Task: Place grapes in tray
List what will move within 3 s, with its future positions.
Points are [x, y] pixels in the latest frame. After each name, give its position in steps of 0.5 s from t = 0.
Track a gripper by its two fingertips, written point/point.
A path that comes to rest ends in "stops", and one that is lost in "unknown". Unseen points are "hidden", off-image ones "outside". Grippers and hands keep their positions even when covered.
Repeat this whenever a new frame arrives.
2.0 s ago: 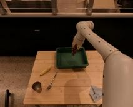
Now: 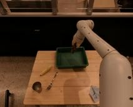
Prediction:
dark red grapes: [74, 48] [74, 50] [74, 54] [73, 56] [73, 59] [73, 60] [73, 60]
robot's right gripper: [75, 47]/[73, 45] [74, 48]/[74, 47] [74, 52]/[74, 51] [74, 54]/[73, 54] [73, 57]/[72, 57] [75, 60]/[71, 56] [77, 63]/[69, 54]

